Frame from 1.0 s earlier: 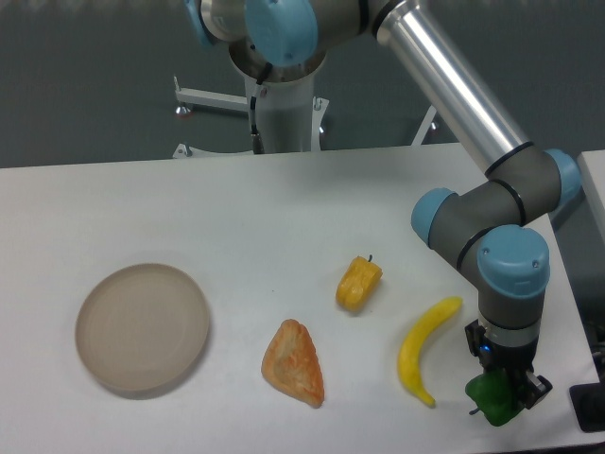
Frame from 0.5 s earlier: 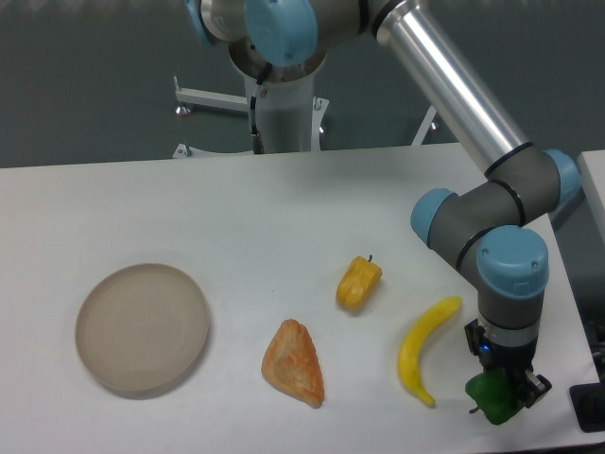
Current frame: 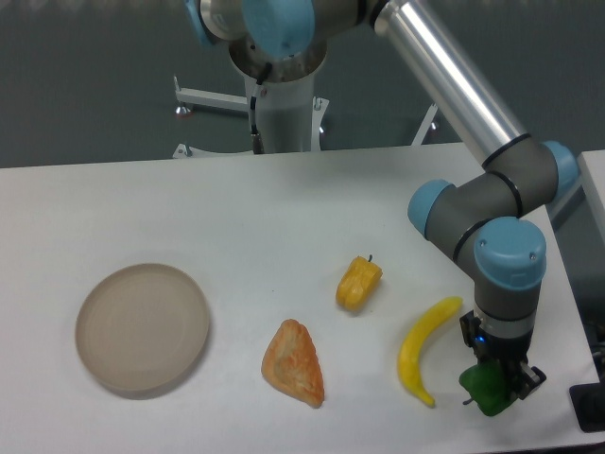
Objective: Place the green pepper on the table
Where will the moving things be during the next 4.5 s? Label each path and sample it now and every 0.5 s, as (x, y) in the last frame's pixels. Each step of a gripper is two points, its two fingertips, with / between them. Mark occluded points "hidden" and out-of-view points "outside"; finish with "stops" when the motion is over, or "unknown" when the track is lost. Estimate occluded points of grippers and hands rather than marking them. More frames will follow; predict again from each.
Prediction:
green pepper: (487, 388) (475, 331) (464, 259) (448, 226) (441, 225) stops
gripper: (507, 392)/(490, 375) (492, 337)/(476, 322) (484, 253)/(470, 239) (456, 228)/(444, 215) (454, 229)/(441, 216) (452, 231)/(439, 218) (453, 231)/(439, 217) (474, 238)/(441, 206) (494, 255)/(456, 222) (485, 288)/(444, 254)

